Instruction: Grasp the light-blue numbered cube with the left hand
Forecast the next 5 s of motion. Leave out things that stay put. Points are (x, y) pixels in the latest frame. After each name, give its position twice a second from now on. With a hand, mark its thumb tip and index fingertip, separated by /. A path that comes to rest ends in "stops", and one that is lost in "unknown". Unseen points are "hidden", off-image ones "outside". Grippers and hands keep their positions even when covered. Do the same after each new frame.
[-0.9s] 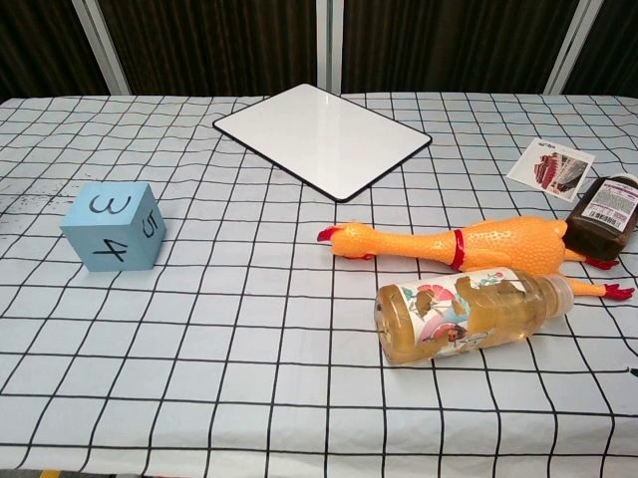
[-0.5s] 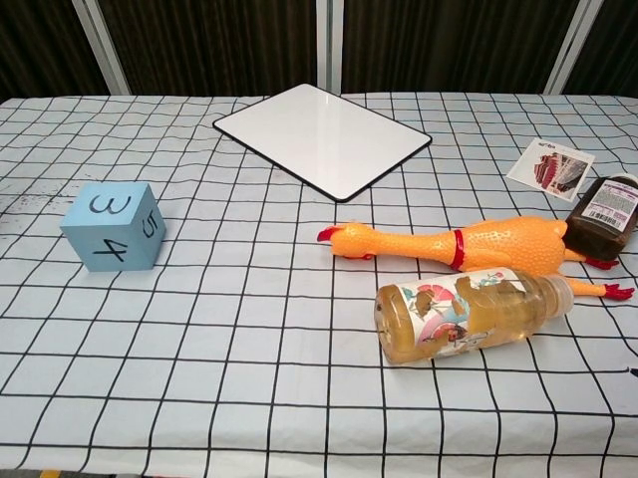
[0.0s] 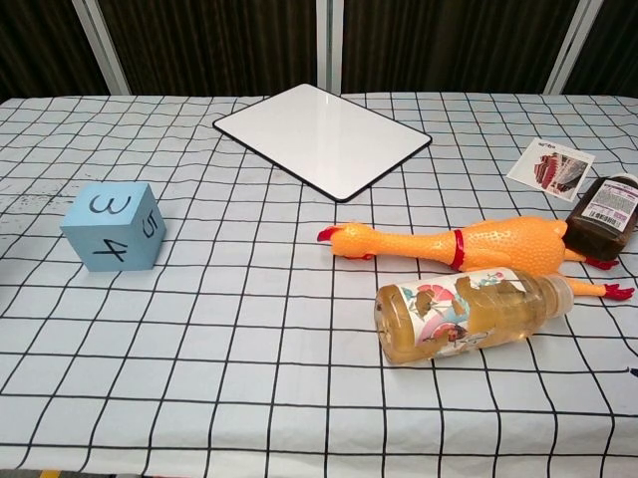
light-blue numbered cube: (115, 225) (115, 225) (115, 225) (113, 220) (111, 209) (112, 198) (115, 194) (117, 192) (117, 192) (114, 198) (104, 213)
left robot hand: outside (0, 282)/(47, 253) (25, 279)/(77, 252) (30, 265)/(83, 239) (23, 236)/(72, 215) (29, 200)/(74, 185) (45, 172)/(88, 163) (57, 149)/(100, 142) (88, 138)/(129, 141) (113, 148)/(147, 161) (113, 171)/(137, 192)

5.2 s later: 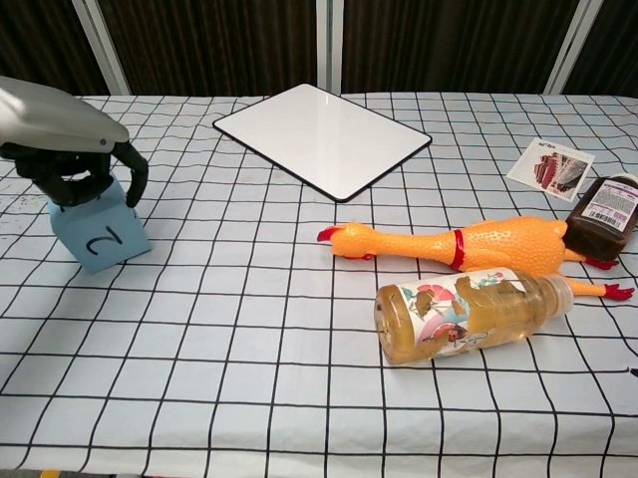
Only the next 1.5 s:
light-blue numbered cube: (99, 220) (86, 229) (79, 230) (79, 230)
left robot hand: (110, 180)/(131, 206) (89, 201)/(109, 227) (46, 169)/(67, 190) (0, 118)/(25, 127)

